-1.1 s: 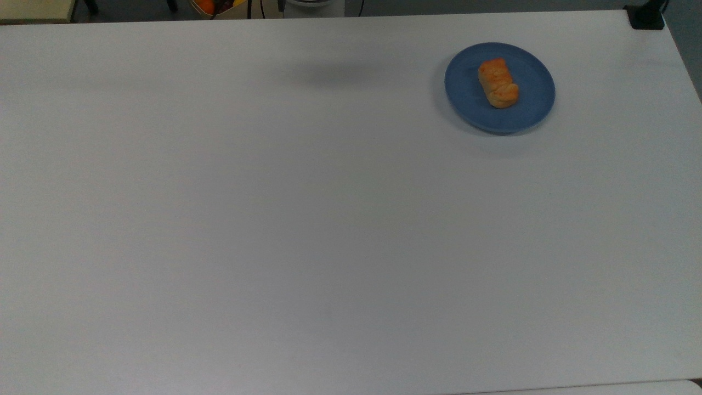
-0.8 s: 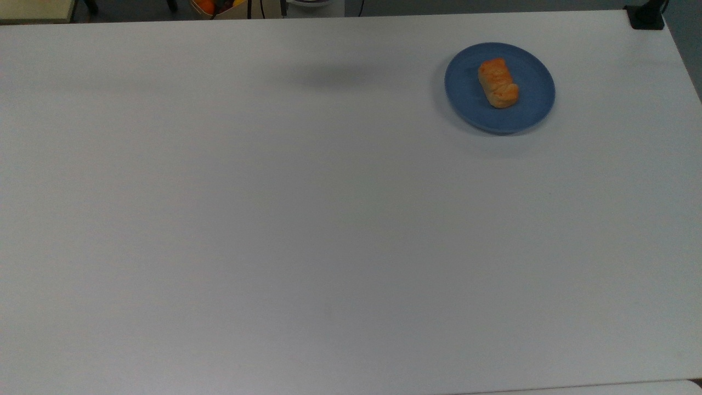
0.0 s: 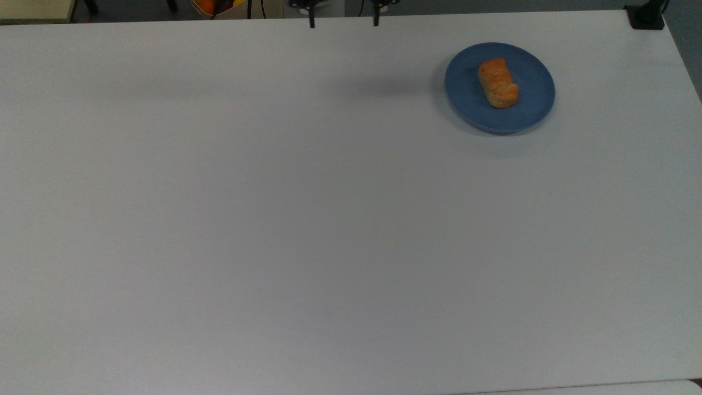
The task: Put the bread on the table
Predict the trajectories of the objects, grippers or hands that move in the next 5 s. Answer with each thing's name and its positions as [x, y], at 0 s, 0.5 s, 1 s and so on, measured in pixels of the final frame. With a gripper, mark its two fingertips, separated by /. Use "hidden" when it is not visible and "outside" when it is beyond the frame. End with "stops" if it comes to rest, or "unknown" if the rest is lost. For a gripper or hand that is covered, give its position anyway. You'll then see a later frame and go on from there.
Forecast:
bread roll: [498, 83] [498, 83] [498, 83] [498, 83] [498, 83] [500, 84] [474, 89] [396, 104] [302, 111] [238, 96] [228, 90]
black robot gripper: [313, 27]/[376, 25] [417, 35]/[475, 31] [466, 42]/[516, 38] [472, 65]/[518, 62] [477, 77]/[514, 73] [486, 82]/[509, 76] [460, 85]/[484, 80] [383, 99]/[406, 97] [290, 105]/[313, 105] [221, 89]/[252, 90] [199, 80]/[249, 84]

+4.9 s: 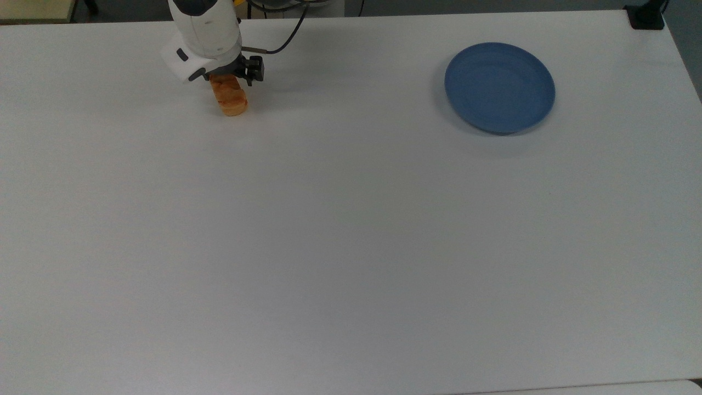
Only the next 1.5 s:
black robot gripper: [201, 83]/[250, 86] [209, 72]/[262, 78] [236, 65]/[296, 68] outside

